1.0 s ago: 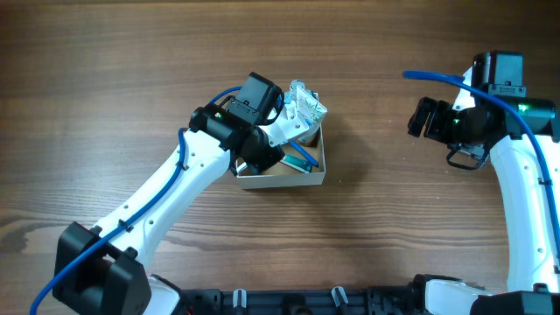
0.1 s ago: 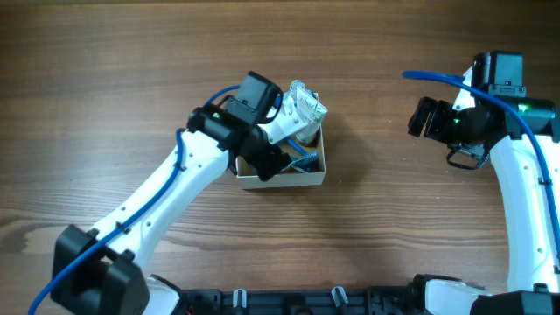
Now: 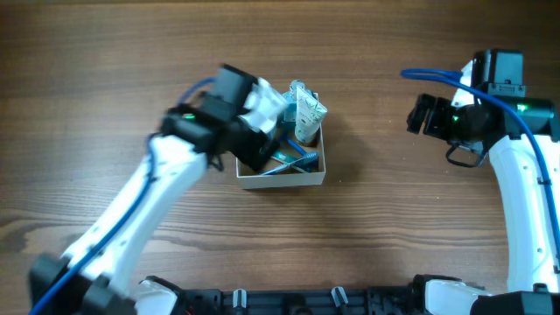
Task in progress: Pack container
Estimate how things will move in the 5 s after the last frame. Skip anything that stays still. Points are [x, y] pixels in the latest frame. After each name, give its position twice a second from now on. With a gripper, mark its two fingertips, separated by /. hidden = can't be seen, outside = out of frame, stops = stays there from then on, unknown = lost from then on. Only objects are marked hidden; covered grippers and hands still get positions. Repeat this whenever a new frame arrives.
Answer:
robot's left gripper: [238, 116]/[272, 148] [138, 103]/[184, 96] [140, 161]/[193, 165] [134, 189]/[188, 194] [138, 201]/[191, 206] [138, 202]/[191, 206] [138, 202]/[191, 206] [138, 204]/[190, 207] [149, 161]/[197, 166] [153, 166]/[200, 171] [153, 166]/[200, 171]
robot's right gripper: [409, 118]/[454, 132] [379, 83]/[426, 81] [404, 158]/[453, 160] [402, 186]/[450, 188] [405, 189]/[455, 187] [386, 166]/[435, 157] stops

